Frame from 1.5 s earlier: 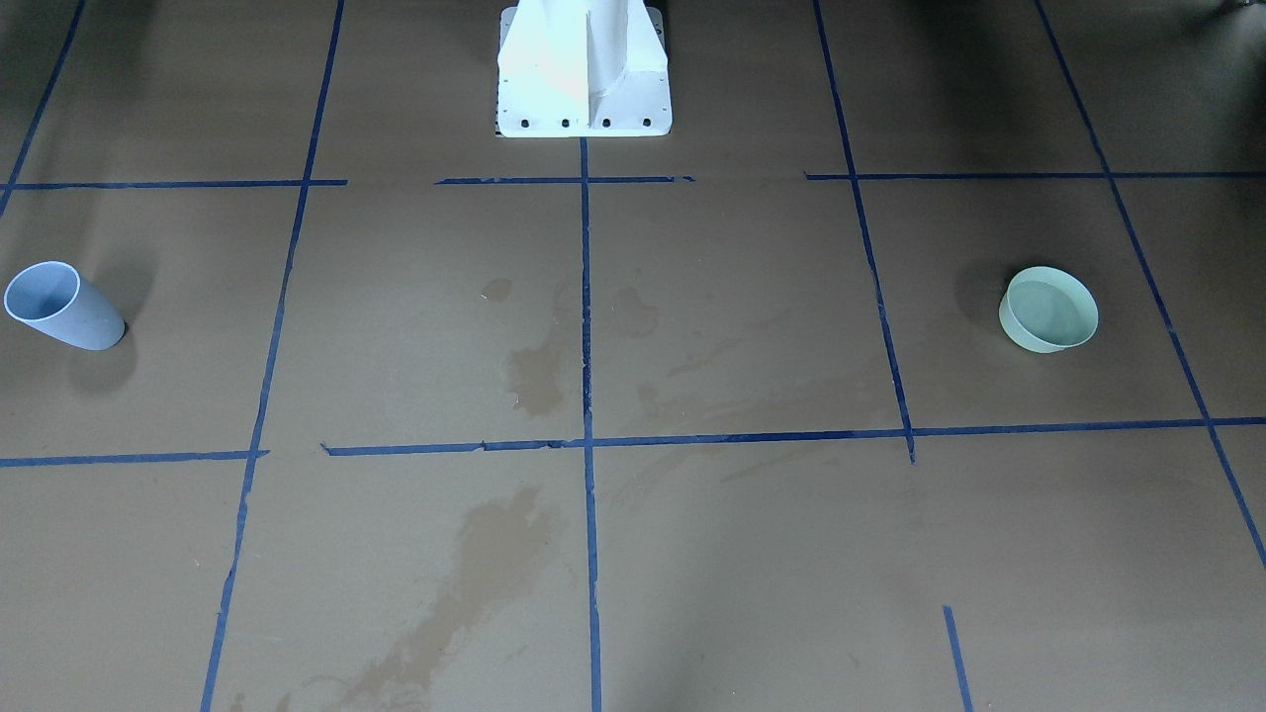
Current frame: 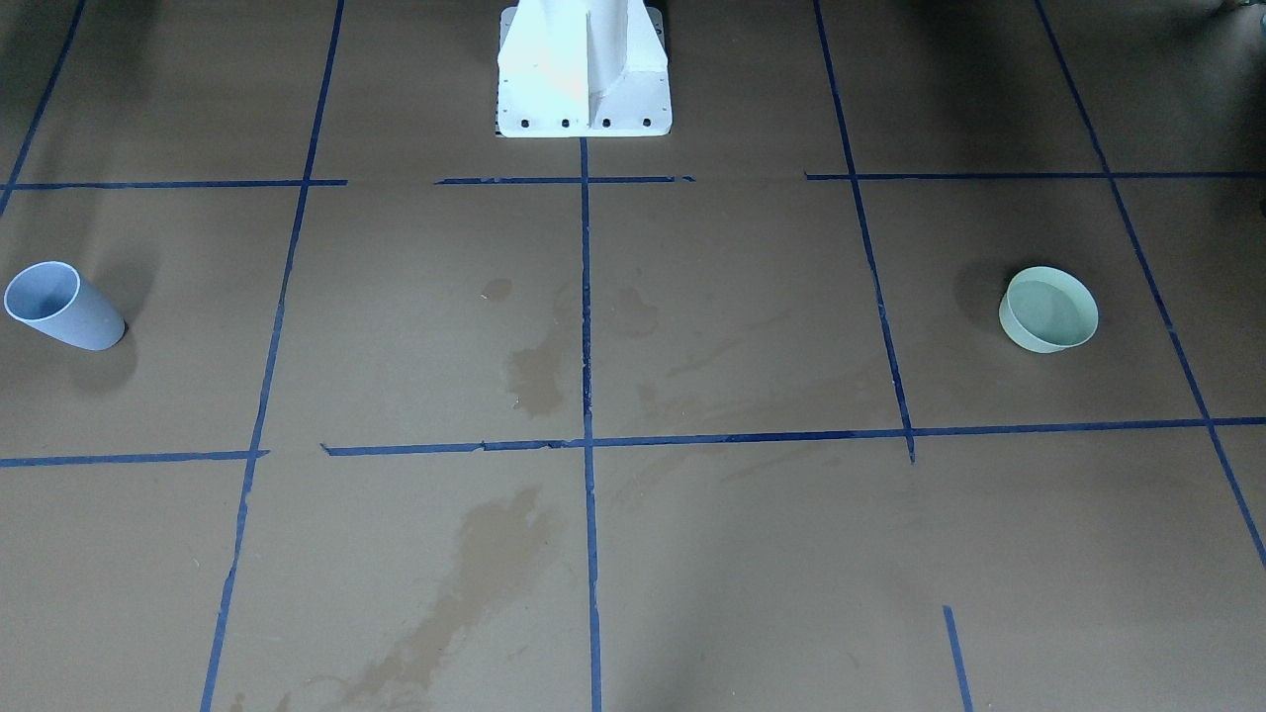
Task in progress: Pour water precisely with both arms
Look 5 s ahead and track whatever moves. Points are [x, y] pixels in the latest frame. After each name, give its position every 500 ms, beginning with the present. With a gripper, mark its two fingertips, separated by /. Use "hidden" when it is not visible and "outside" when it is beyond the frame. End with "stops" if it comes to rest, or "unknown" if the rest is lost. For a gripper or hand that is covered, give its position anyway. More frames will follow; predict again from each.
mint green bowl: [1048, 311] [1048, 311] [1048, 311] [1048, 311] [1048, 311] [1047, 311] [1047, 311] [996, 302] [917, 297] [777, 300] [636, 303]
robot's left gripper: outside/[1264, 213] outside/[1214, 235] [1179, 273]/[1118, 268] [1157, 298]/[1100, 299] [1117, 307]/[1061, 310] [1102, 307]/[1056, 309] [1074, 314]/[1066, 314] [1049, 313]/[1048, 312] [945, 301]/[944, 301] [786, 292]/[784, 292] [677, 302]/[674, 302]

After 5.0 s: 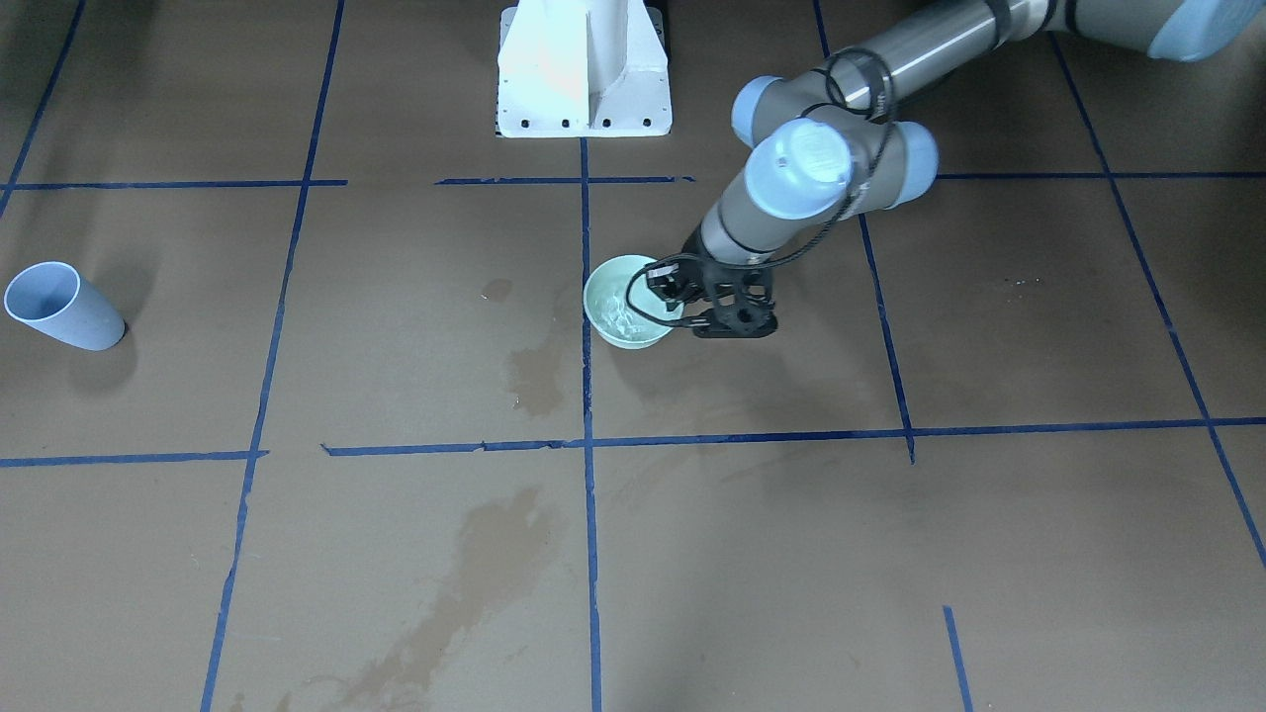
mint green bowl: [631, 303] [610, 303] [589, 304] stops
robot's left gripper: [673, 303]/[671, 303] [629, 306]/[627, 306] [623, 303]/[619, 303] [641, 301]/[597, 300] [664, 286]/[598, 283] [714, 272]/[649, 269] [752, 266]/[687, 264] [791, 260]/[727, 258] [803, 255]/[739, 254] [812, 257]/[748, 255] [817, 257]/[754, 255]
robot's right gripper: outside outside outside outside outside [44, 231]/outside [90, 232]/[18, 250] [95, 239]/[20, 253] [116, 250]/[40, 260] [109, 261]/[34, 265] [112, 267]/[36, 270]

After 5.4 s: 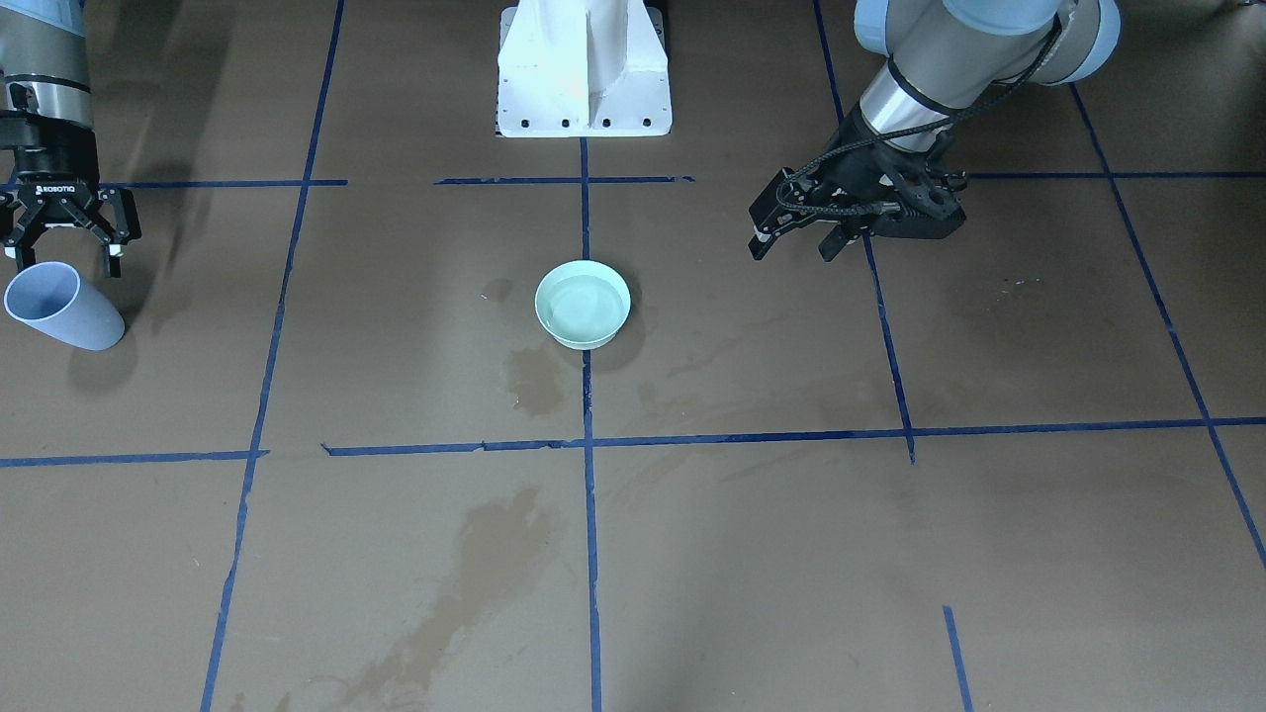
light blue cup: [65, 307] [65, 307] [65, 307] [65, 307] [65, 307] [64, 307] [63, 307] [63, 308] [63, 309] [69, 311] [117, 309]
robot's left gripper: [818, 256]/[754, 254] [816, 252]/[751, 249] [817, 245]/[752, 241] [821, 228]/[755, 225] [823, 228]/[756, 225] [823, 229]/[756, 226] [823, 228]/[756, 226] [824, 229]/[757, 227] [824, 226]/[758, 223] [824, 222]/[758, 220] [793, 223]/[726, 220]
robot's right gripper: [113, 276]/[36, 277] [114, 291]/[36, 290] [121, 294]/[47, 295] [119, 299]/[45, 299] [116, 300]/[42, 301] [106, 304]/[31, 303] [107, 309]/[32, 308] [99, 312]/[24, 310] [98, 318]/[34, 316] [103, 321]/[34, 319] [161, 308]/[85, 309]

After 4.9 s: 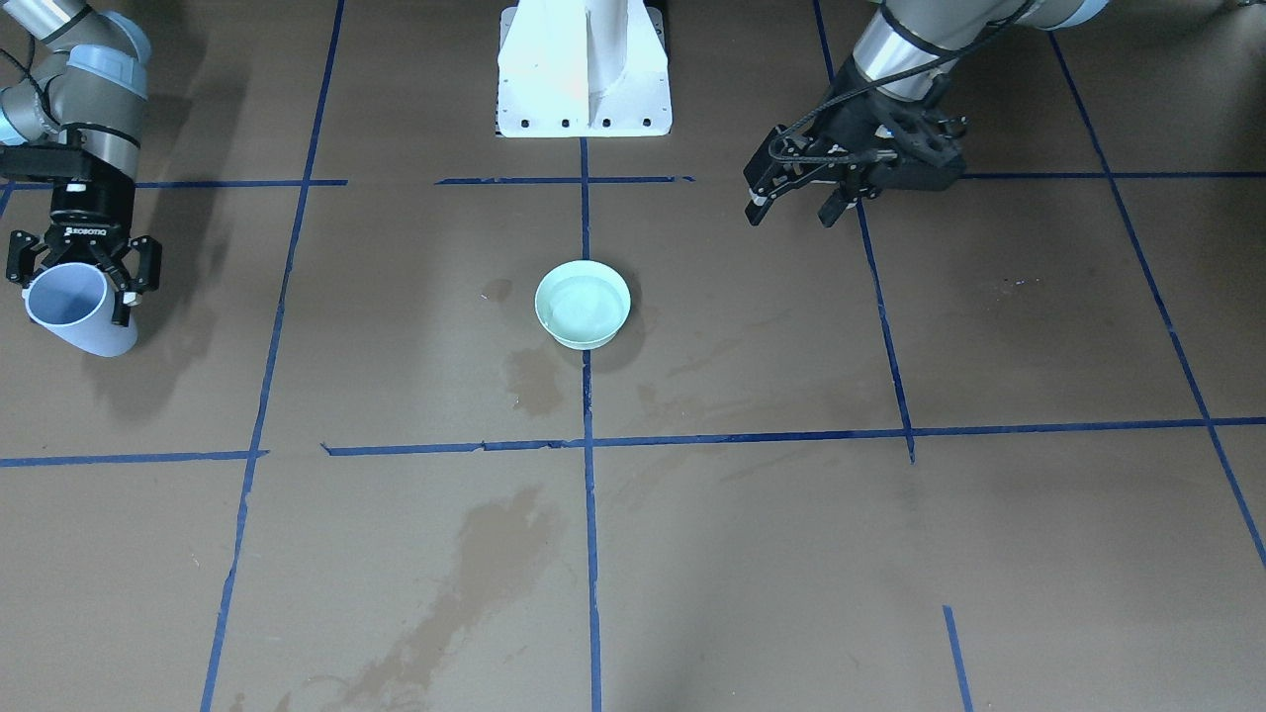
light blue cup: [81, 311] [204, 305] [326, 300] [405, 289] [462, 275] [500, 266] stops
robot's right gripper: [138, 313]/[63, 312] [241, 311]/[165, 313] [368, 313]/[296, 316] [453, 297]/[383, 299] [506, 280]/[440, 276] [534, 280]/[473, 272] [528, 284]/[477, 273] [525, 286]/[485, 270] [517, 287]/[488, 270] [515, 288]/[497, 270] [513, 289]/[504, 270]

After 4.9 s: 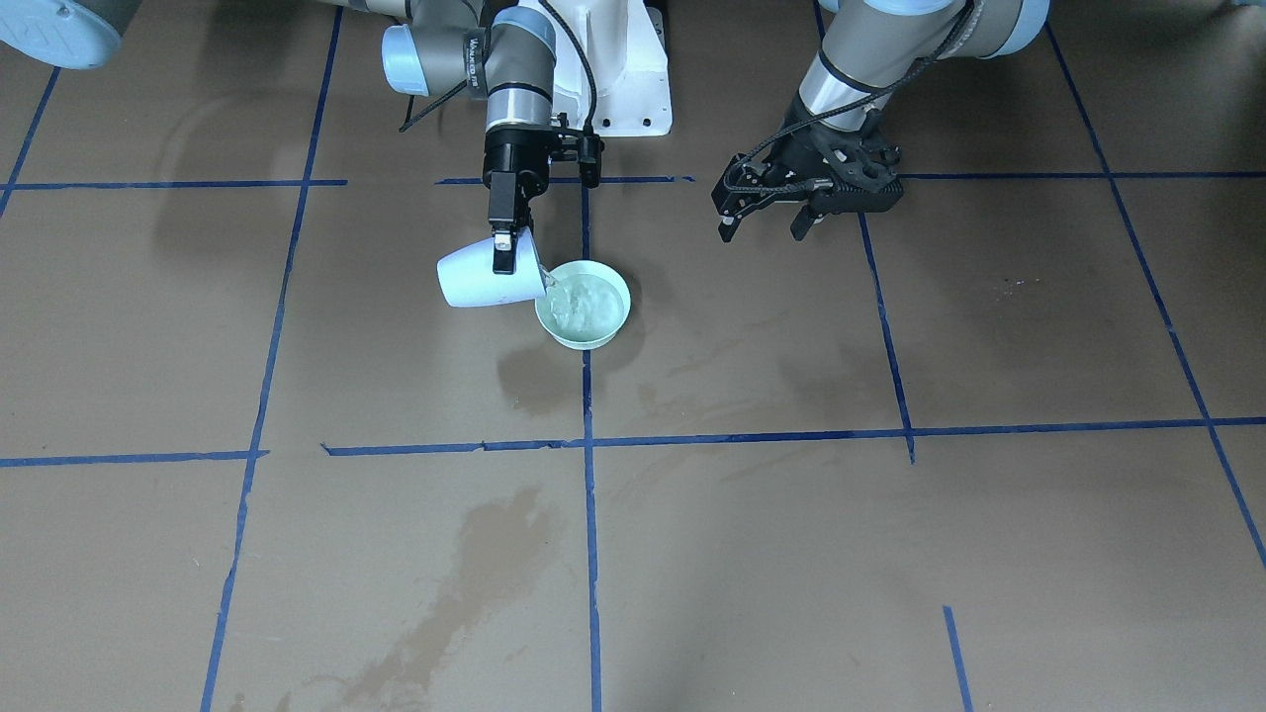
light blue cup: [493, 271] [493, 271] [493, 271] [496, 270] [500, 269] [505, 265] [468, 265] [339, 271] [209, 277] [139, 287] [103, 299]
robot's right gripper: [513, 289]/[501, 270] [510, 289]/[508, 270] [503, 289]/[511, 271] [504, 288]/[516, 270] [522, 287]/[508, 267] [549, 282]/[502, 273] [518, 273]/[454, 273] [413, 278]/[343, 278] [264, 282]/[190, 284] [147, 311]/[76, 306] [101, 326]/[35, 320]

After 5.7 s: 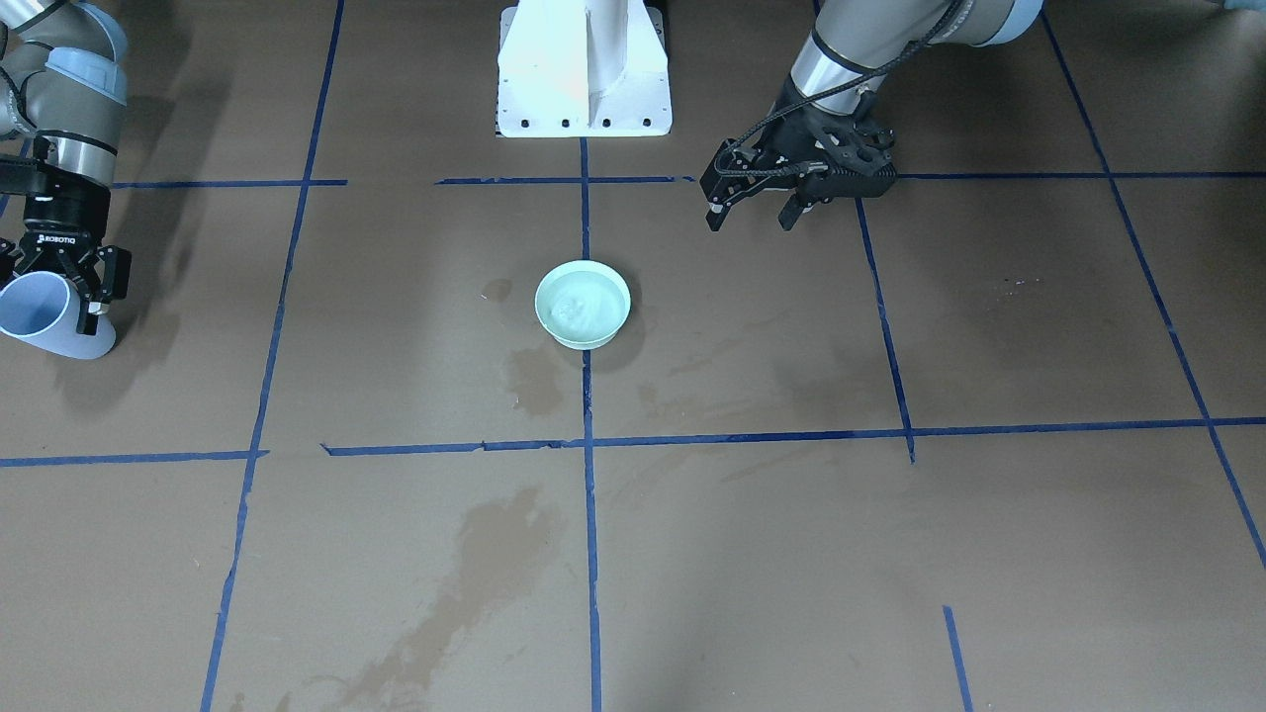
robot's left gripper: [778, 226]/[712, 226] [779, 226]/[713, 226] [779, 225]/[713, 224] [780, 224]/[714, 224] [780, 224]/[714, 224] [780, 224]/[714, 224] [775, 224]/[709, 224] [749, 224]/[683, 228] [717, 249]/[652, 256] [695, 268]/[632, 275] [673, 277]/[617, 284]
robot's right gripper: [85, 328]/[21, 322] [96, 331]/[32, 326] [98, 333]/[35, 328] [96, 334]/[32, 329] [100, 330]/[26, 324] [89, 318]/[12, 313] [66, 308]/outside [44, 315]/outside [4, 326]/outside outside outside

